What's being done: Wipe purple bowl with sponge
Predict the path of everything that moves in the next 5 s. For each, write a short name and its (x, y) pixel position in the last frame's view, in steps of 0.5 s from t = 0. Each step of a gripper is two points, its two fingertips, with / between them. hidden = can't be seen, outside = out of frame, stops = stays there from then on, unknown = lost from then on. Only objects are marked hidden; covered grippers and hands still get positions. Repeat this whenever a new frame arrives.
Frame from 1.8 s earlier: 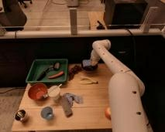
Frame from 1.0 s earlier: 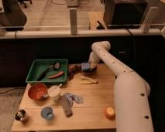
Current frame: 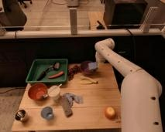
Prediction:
blue sponge: (93, 66) (90, 63) (87, 64) (86, 66) (88, 67) (90, 67) (89, 66) (87, 65) (86, 66) (87, 68) (87, 68)
robot's right gripper: (97, 64)/(96, 63) (94, 61)/(94, 60) (91, 62)/(90, 61) (89, 63)/(88, 62) (91, 64)/(91, 63) (95, 65)/(94, 64) (93, 63)/(92, 62) (90, 62)/(90, 61) (89, 64)/(89, 63) (91, 66)/(90, 65) (91, 66)/(90, 65)

